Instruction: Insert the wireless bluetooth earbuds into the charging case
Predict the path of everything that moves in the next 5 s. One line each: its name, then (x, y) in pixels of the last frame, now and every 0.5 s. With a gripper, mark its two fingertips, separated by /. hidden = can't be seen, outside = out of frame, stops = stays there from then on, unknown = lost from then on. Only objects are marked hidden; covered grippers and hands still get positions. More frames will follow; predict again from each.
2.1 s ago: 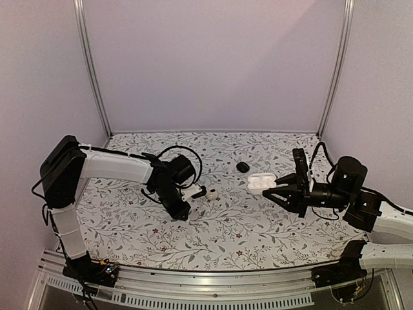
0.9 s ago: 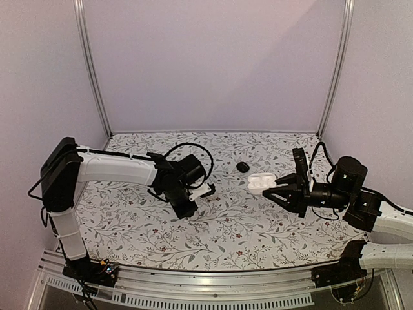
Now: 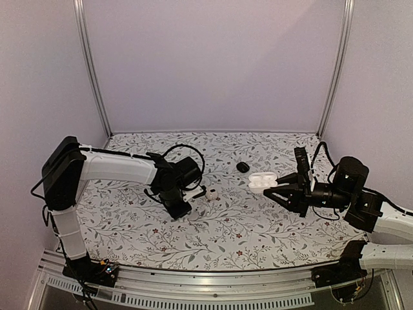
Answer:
white charging case: (263, 183) (263, 183) (263, 183) (263, 183) (263, 183) (263, 183) (262, 184) (258, 189) (249, 192) (242, 195) (239, 198)
white earbud: (183, 220) (183, 220) (183, 220) (183, 220) (183, 220) (184, 220) (186, 213) (194, 181) (219, 188) (238, 196) (241, 198)
robot's left gripper: (179, 214)/(181, 216) (176, 215)/(178, 217) (179, 210)/(183, 214) (179, 212)/(183, 216) (180, 215)/(184, 219) (182, 219)/(184, 220) (181, 217)/(182, 217) (188, 167)/(188, 167) (219, 194)/(219, 195) (236, 195)/(236, 195) (240, 195)/(240, 195)
robot's right gripper: (265, 192)/(265, 186) (265, 191)/(266, 185) (265, 191)/(266, 185) (265, 191)/(265, 186) (265, 192)/(265, 186) (265, 192)/(265, 186) (264, 193)/(265, 186) (261, 202)/(260, 194) (252, 208)/(250, 198) (245, 205)/(244, 196) (243, 207)/(242, 198)

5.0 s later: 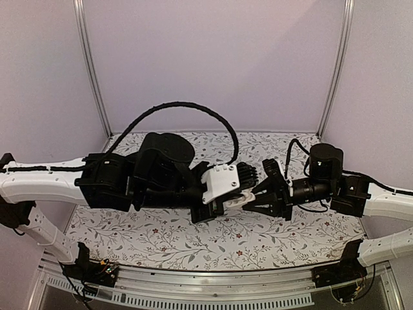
white charging case: (239, 198) (239, 197) (240, 198) (241, 198) (242, 193) (242, 193) hidden (241, 193) (241, 193) (241, 194) (255, 189)
white earbud: (241, 198) (244, 198) hidden hidden hidden (247, 194) hidden hidden hidden (247, 194) (260, 190)
robot's left gripper: (240, 195)/(240, 195) (242, 193)/(242, 194) (245, 197)/(245, 198) (246, 197)/(246, 200) (243, 189)/(244, 196) (239, 186)/(239, 190) (243, 194)/(243, 196) (243, 192)/(244, 194) (245, 192)/(245, 193) (243, 188)/(245, 195) (195, 142)/(205, 153)
robot's right gripper: (243, 207)/(242, 198) (243, 205)/(242, 197) (243, 207)/(243, 199) (244, 207)/(244, 199) (245, 202)/(245, 194) (245, 201)/(245, 193) (244, 202)/(244, 194) (244, 202)/(244, 194) (245, 203)/(245, 195) (244, 203)/(244, 195) (257, 198)/(259, 192)

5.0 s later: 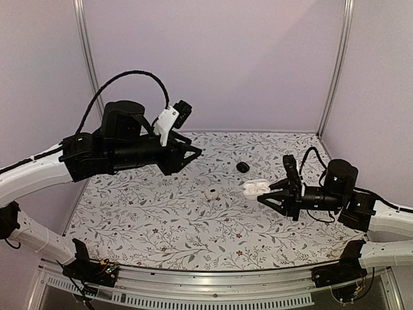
white charging case: (256, 189) (257, 187) (257, 153) (259, 116) (254, 119) (254, 138) (256, 138) (257, 139) (256, 141) (256, 143) (255, 154)
white earbud: (261, 189) (262, 188) (262, 153) (264, 116) (259, 118) (260, 137) (261, 137) (262, 138) (261, 140) (261, 142) (260, 153)
white earbud: (186, 206) (186, 206) (186, 206) (186, 206) (186, 206) (186, 206) (187, 207) (188, 209) (190, 211) (191, 211) (191, 199)
robot's left gripper: (191, 145)/(200, 154) (180, 197)/(186, 200) (178, 193)/(184, 195) (179, 195)/(184, 197) (179, 197)/(183, 199) (181, 200)/(184, 202) (184, 203)/(186, 205) (185, 206)/(187, 208) (188, 210)/(188, 210) (188, 211)/(189, 211) (187, 192)/(187, 193)
robot's right gripper: (258, 198)/(260, 191) (259, 195)/(260, 190) (259, 158)/(260, 154) (262, 119)/(263, 119) (258, 121)/(257, 122) (258, 143)/(258, 144) (259, 143)/(259, 144) (260, 143)/(260, 144) (260, 146)/(260, 146) (259, 146)/(259, 146) (258, 162)/(258, 161)

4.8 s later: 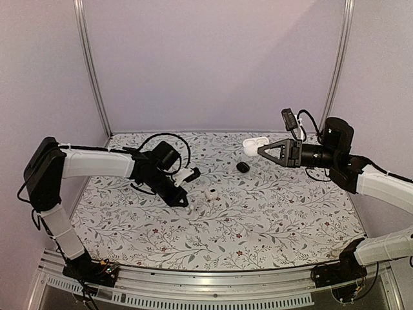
white charging case: (256, 146) (254, 171) (248, 188) (242, 188) (237, 187) (236, 187) (236, 186) (236, 187) (236, 187) stops
white earbud: (261, 145) (259, 170) (253, 188) (247, 188) (243, 187) (241, 187) (241, 186) (241, 187) (241, 187) stops
white earbud: (190, 208) (194, 182) (204, 178) (219, 182) (228, 186) (230, 187) (231, 187) (231, 188) (231, 189) stops
robot's left gripper: (187, 205)/(187, 206) (190, 181)/(190, 181) (200, 177)/(200, 177) (217, 180)/(217, 180) (225, 185)/(225, 185) (226, 186)/(226, 186) (226, 186)/(226, 186) (226, 189)/(227, 189) (226, 189)/(229, 195) (222, 184)/(224, 189) (223, 191)/(224, 195)
robot's right gripper: (259, 151)/(259, 151) (258, 178)/(257, 176) (251, 196)/(250, 191) (244, 196)/(243, 190) (242, 195)/(241, 190) (240, 195)/(239, 189) (239, 194)/(239, 188) (239, 193)/(239, 187) (239, 194)/(239, 189) (239, 195)/(239, 189) (238, 199)/(238, 193)

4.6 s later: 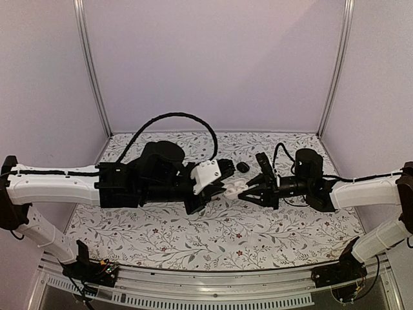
robot's left gripper: (223, 187)/(224, 191) (223, 193)/(224, 196) (223, 192)/(224, 195) (223, 192)/(224, 196) (223, 191)/(224, 195) (224, 194)/(225, 198) (222, 192)/(224, 196) (224, 195)/(224, 196) stops

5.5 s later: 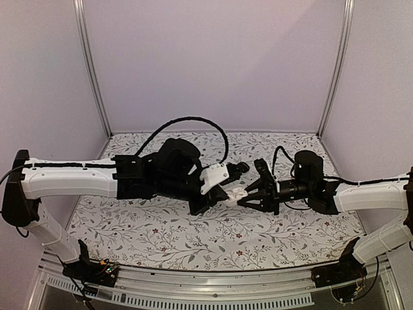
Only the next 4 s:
robot's left gripper: (226, 197)/(226, 197) (224, 196)/(224, 196) (223, 198)/(223, 198) (224, 202)/(224, 202) (225, 202)/(225, 202) (224, 193)/(225, 198) (206, 168)/(211, 179) (217, 181)/(219, 187) (218, 192)/(219, 197)

